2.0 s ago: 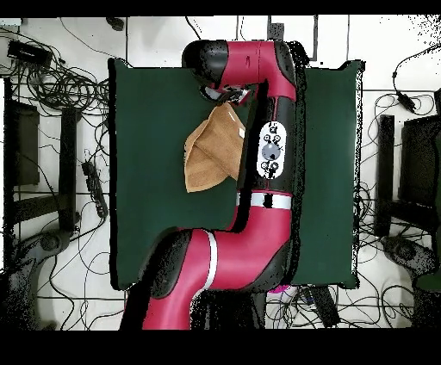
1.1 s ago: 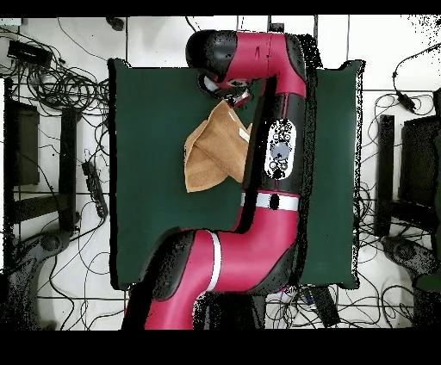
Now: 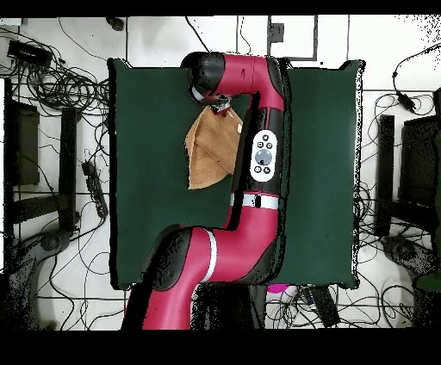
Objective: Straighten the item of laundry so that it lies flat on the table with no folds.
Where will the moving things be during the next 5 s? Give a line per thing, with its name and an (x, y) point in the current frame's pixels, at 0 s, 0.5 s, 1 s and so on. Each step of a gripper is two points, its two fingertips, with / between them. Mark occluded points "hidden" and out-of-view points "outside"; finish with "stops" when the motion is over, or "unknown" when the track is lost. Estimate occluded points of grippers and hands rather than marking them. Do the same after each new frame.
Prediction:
gripper: (217, 99)/(222, 111) (217, 98)/(221, 110) (218, 96)/(222, 108) (231, 95)/(236, 107) (231, 92)/(236, 104) (217, 89)/(222, 101) (214, 85)/(219, 98) (215, 90)/(219, 103) (215, 91)/(219, 103) (218, 102)/(218, 104) (219, 107)/(220, 109)

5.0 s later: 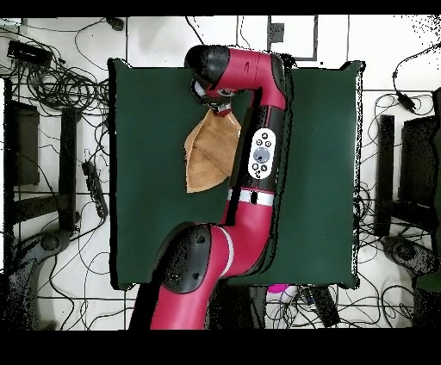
tan towel: (223, 153) (221, 156) (223, 157) (224, 159) (219, 161) (210, 166) (207, 183) (207, 204) (207, 224) (200, 249) (199, 258)
gripper: (219, 107)/(220, 109) (229, 126)/(230, 128) (230, 127)/(230, 129) (226, 131)/(227, 132) (220, 153)/(221, 155) (209, 174)/(210, 176) (196, 199)/(196, 201) (194, 216)/(195, 218) (199, 242)/(200, 244) (194, 270)/(194, 273) (185, 293)/(186, 296)

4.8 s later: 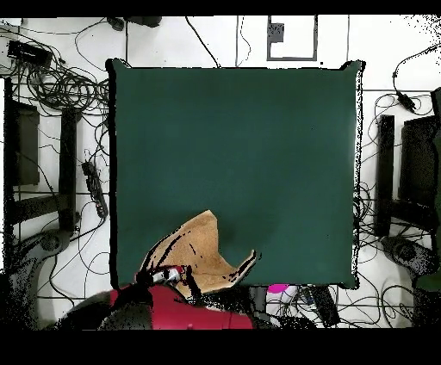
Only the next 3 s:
tan towel: (194, 260) (207, 255) (219, 243) (230, 221) (236, 216) (240, 196) (249, 167)
gripper: (188, 284)/(188, 286) (191, 297)/(192, 299) (229, 262)/(229, 265) (260, 213)/(260, 215) (263, 199)/(263, 200) (277, 163)/(278, 165) (288, 118)/(288, 120)

